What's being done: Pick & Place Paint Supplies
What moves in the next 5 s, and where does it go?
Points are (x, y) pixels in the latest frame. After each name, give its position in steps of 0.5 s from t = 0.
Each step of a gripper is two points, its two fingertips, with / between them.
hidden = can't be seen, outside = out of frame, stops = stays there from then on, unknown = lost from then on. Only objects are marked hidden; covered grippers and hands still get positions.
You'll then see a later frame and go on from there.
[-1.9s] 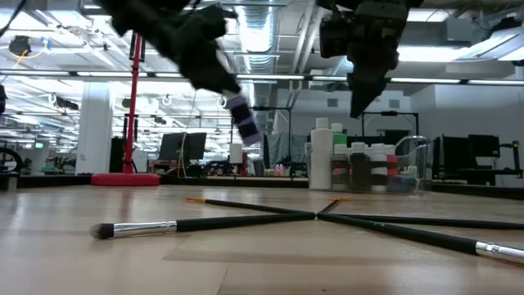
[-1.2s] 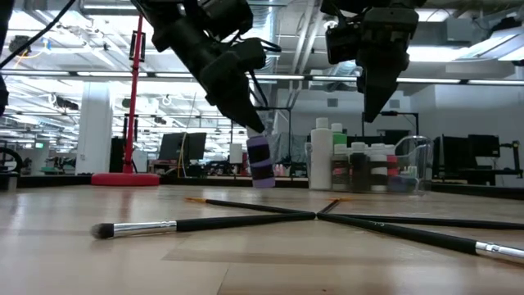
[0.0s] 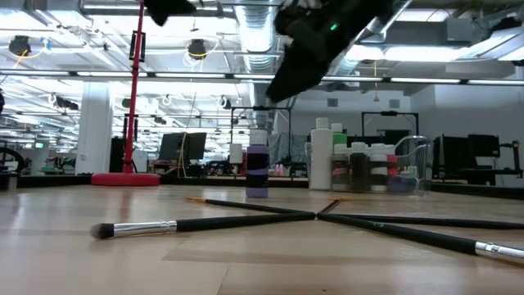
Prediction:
purple paint bottle: (257, 164) (258, 164) (258, 164) (265, 157) (298, 120) (334, 95) (378, 117) (385, 149) (383, 164) (380, 167) (380, 167)
robot's left gripper: (198, 18)/outside (141, 42)/(131, 26) (139, 85)/(131, 74) (137, 75)/(132, 68) (122, 33)/(122, 33) (125, 44)/(125, 44) (130, 54)/(130, 54) stops
robot's right gripper: (267, 95)/(273, 100) (246, 120)/(251, 123) (251, 138)/(256, 139) (258, 142)/(260, 142) (261, 114)/(263, 116) (335, 67)/(337, 70) (380, 97)/(382, 98) (379, 131)/(383, 132) (379, 149)/(383, 149) (372, 136)/(379, 138) (374, 30)/(371, 45)

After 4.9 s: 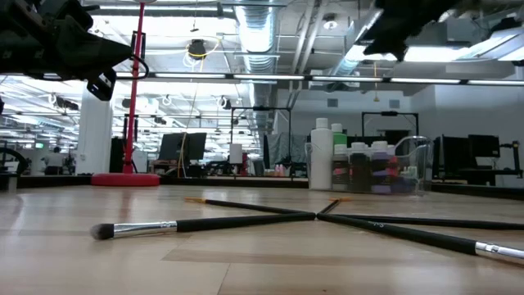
thin black paintbrush with orange tip: (332, 206) (332, 206) (332, 206) (332, 206) (332, 206) (332, 206) (332, 206) (332, 206) (332, 206) (332, 197) (333, 151)
robot's left gripper: (131, 53)/(131, 53) (131, 52)/(131, 52) (131, 50)/(131, 50) (132, 46)/(132, 46) (132, 45)/(132, 45) stops
robot's right gripper: (361, 46)/(360, 60) (402, 35)/(397, 49) (407, 62)/(401, 74) (410, 83)/(403, 96) (395, 90)/(396, 98) (358, 133)/(364, 136) (328, 167)/(351, 171) (315, 185)/(347, 190) (313, 195)/(351, 201) (324, 209)/(357, 212) (346, 211)/(351, 211)

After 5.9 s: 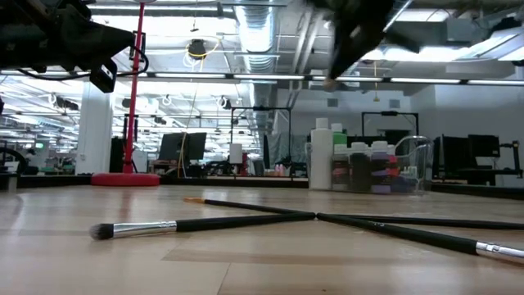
thin black paintbrush with orange tip: (334, 69) (393, 146) (430, 194) (431, 197) (431, 197) (431, 197) (425, 197) (422, 197) (422, 197) (436, 198) (437, 198)
robot's right gripper: (326, 84)/(326, 84) (425, 17)/(425, 17) (463, 49)/(463, 49) (411, 116)/(434, 112) (446, 145)/(481, 138) (447, 179)/(478, 177) (445, 196)/(458, 196) (419, 196)/(420, 196) (407, 178)/(407, 178) (403, 202)/(403, 202) (432, 133)/(432, 133)

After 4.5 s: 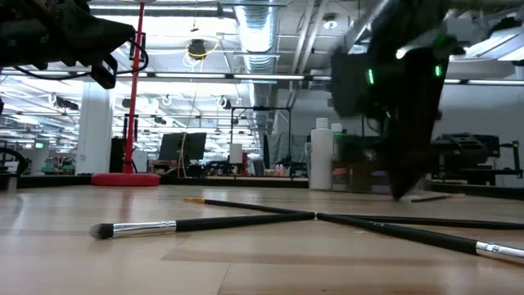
thin black paintbrush with orange tip: (436, 198) (437, 198) (437, 198) (437, 198) (424, 199) (398, 199) (386, 199) (381, 199) (370, 198) (350, 197) (313, 197)
robot's right gripper: (403, 202)/(403, 202) (432, 133)/(432, 133) (462, 157)/(462, 157) (463, 191)/(463, 191) (449, 202)/(449, 202) (382, 200)/(382, 200) (434, 150)/(436, 150) (441, 171)/(466, 164) (420, 204)/(445, 203) (401, 203)/(414, 204) (360, 183)/(372, 182)

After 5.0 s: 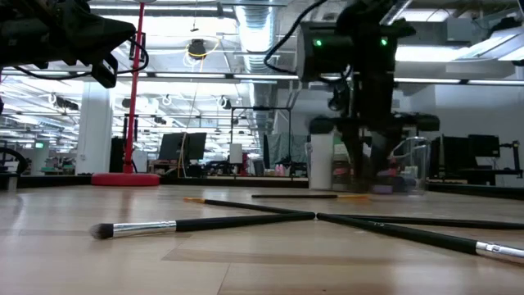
thin black paintbrush with orange tip: (310, 197) (310, 197) (310, 196) (308, 196) (304, 196) (309, 196) (309, 196) (309, 196) (311, 196) (318, 197) (325, 198)
robot's right gripper: (360, 181)/(371, 180) (352, 174)/(377, 177) (354, 204)/(382, 207) (362, 206)/(371, 207) (372, 190)/(372, 190) (354, 162)/(358, 161) (331, 172)/(360, 173) (259, 181)/(278, 189) (266, 190)/(272, 192) (305, 176)/(313, 178) (289, 165)/(311, 167)

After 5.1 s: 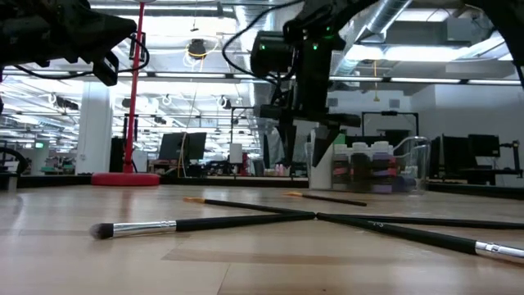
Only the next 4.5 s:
thin black paintbrush with orange tip: (326, 198) (326, 198) (327, 198) (322, 197) (324, 193) (325, 157) (366, 61) hidden hidden hidden
robot's right gripper: (289, 165)/(312, 167) (274, 177)/(300, 179) (270, 192)/(296, 193) (272, 201)/(293, 199) (280, 199)/(281, 198) (273, 155)/(273, 155) (351, 45)/(351, 45) outside outside outside

